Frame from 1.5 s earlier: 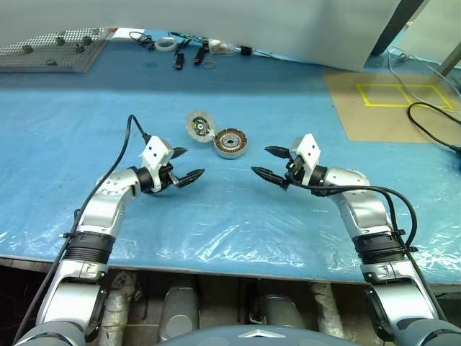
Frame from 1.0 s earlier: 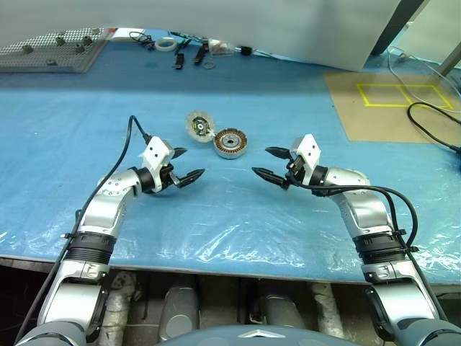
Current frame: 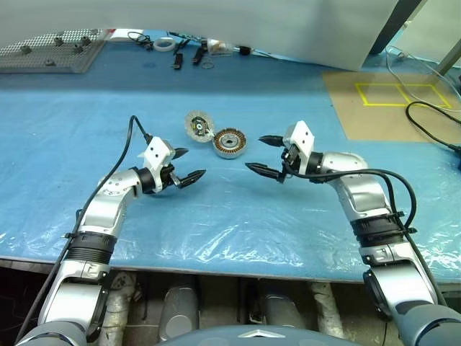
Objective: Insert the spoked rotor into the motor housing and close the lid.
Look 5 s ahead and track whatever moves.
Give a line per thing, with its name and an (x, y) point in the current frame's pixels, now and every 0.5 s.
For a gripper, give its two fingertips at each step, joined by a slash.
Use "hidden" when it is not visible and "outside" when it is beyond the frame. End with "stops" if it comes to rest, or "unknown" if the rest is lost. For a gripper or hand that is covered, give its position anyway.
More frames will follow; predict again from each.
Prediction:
motor housing with copper coils: (230, 143) (229, 142) (228, 142) (227, 142) (227, 142) (224, 143) (222, 144) (223, 145) (221, 147) (227, 155) (241, 170)
round white lid with circuit board: (200, 126) (199, 126) (198, 125) (198, 125) (197, 125) (195, 124) (194, 122) (195, 122) (193, 124) (203, 130) (220, 140)
left gripper: (189, 150)/(206, 170) (190, 152)/(208, 172) (191, 155)/(210, 174) (191, 158)/(210, 176) (189, 160)/(209, 178) (189, 162)/(209, 180) (190, 164)/(210, 182) (191, 165)/(211, 183) (192, 164)/(212, 182) (193, 164)/(213, 181) (196, 161)/(215, 179)
right gripper: (259, 138)/(244, 164) (247, 139)/(238, 164) (236, 140)/(233, 164) (228, 140)/(227, 162) (226, 141)/(225, 160) (224, 144)/(223, 162) (221, 145)/(219, 161) (221, 146)/(219, 161) (220, 147)/(218, 161) (224, 154)/(222, 167) (238, 168)/(236, 180)

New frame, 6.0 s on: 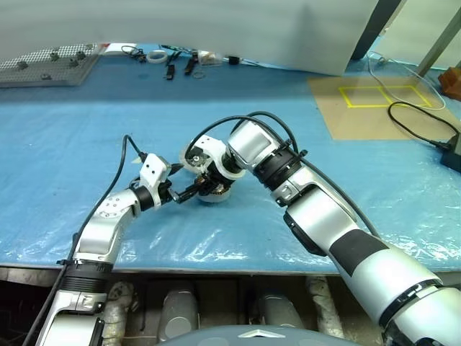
motor housing with copper coils: (213, 187) (212, 187) (210, 188) (213, 189) (212, 191) (212, 190) (210, 189) (210, 189) (211, 189) (215, 187) (223, 185)
round white lid with circuit board: (195, 158) (191, 160) (188, 161) (199, 152) (192, 156) (194, 154) (194, 154) (194, 154) (194, 154) (200, 152) (212, 149)
left gripper: (184, 165)/(204, 183) (175, 176)/(193, 197) (161, 189)/(177, 214) (160, 190)/(176, 215) (161, 186)/(178, 212) (162, 189)/(178, 214) (160, 193)/(178, 219) (155, 200)/(176, 224) (157, 197)/(178, 221) (160, 195)/(181, 218) (163, 190)/(183, 212)
right gripper: (205, 183)/(200, 195) (205, 185)/(201, 197) (205, 187)/(201, 199) (200, 191)/(197, 203) (197, 186)/(194, 197) (215, 186)/(218, 205) (222, 190)/(230, 208) (220, 190)/(225, 209) (220, 189)/(225, 208) (222, 188)/(227, 205) (225, 184)/(231, 200)

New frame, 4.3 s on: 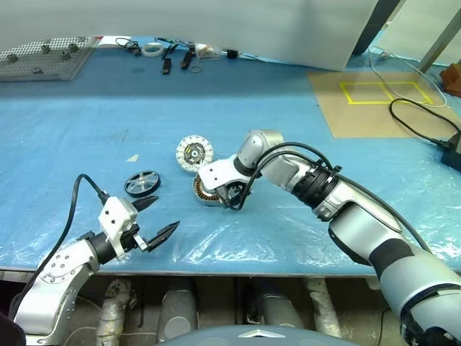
motor housing with copper coils: (211, 188) (220, 186) (225, 183) stops
round white lid with circuit board: (194, 154) (207, 150) (218, 148) stops
left gripper: (159, 197)/(180, 221) (162, 192)/(182, 215) (165, 187)/(185, 209) (166, 187)/(186, 209) (168, 183)/(187, 205) (170, 178)/(189, 202) (175, 172)/(192, 196) (177, 169)/(194, 194) stops
right gripper: (221, 189)/(226, 207) (224, 186)/(229, 202) (224, 183)/(229, 198) (220, 184)/(223, 199) (217, 181)/(220, 198) (233, 149)/(226, 166) (271, 147)/(254, 160) (287, 165)/(268, 177) (286, 171)/(267, 179) (290, 172)/(270, 180) (289, 174)/(273, 180)

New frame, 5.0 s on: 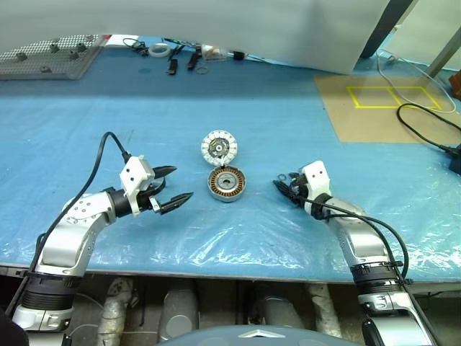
small metal ring: (282, 177) (282, 176) (261, 162) (226, 167) (226, 174) (225, 180) stops
left gripper: (177, 167)/(193, 192) (178, 167)/(194, 191) (179, 169)/(195, 193) (187, 176)/(202, 203) (183, 181)/(202, 204) (181, 186)/(202, 205) (181, 187)/(202, 207) (189, 190)/(207, 213) (190, 188)/(208, 211) (190, 186)/(208, 209) (190, 184)/(209, 207)
right gripper: (289, 174)/(273, 180) (285, 174)/(279, 178) (264, 160)/(258, 165) (227, 164)/(225, 171) (226, 172)/(224, 178) (226, 178)/(224, 184) stops

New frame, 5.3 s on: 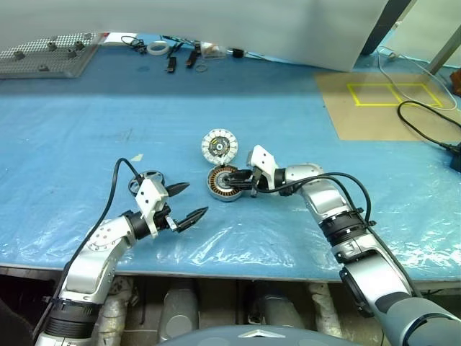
right gripper: (228, 177)/(225, 182) (228, 175)/(224, 184) (228, 168)/(222, 188) (225, 166)/(221, 177) (224, 177)/(222, 181) (225, 179)/(223, 182) (225, 180)/(223, 184) (225, 177)/(222, 186) (225, 174)/(221, 189) (225, 170)/(221, 190) (224, 166)/(222, 179)

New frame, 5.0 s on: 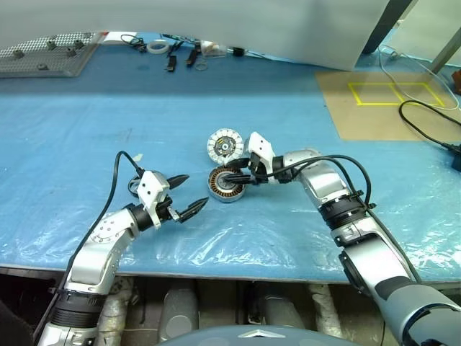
right gripper: (224, 166)/(222, 179) (224, 176)/(223, 180) (224, 177)/(224, 180) (224, 176)/(226, 182) (220, 171)/(220, 176) (214, 157)/(212, 167) (215, 152)/(212, 170) (219, 156)/(213, 171) (222, 159)/(216, 173) (221, 161)/(215, 175) (221, 164)/(214, 177)

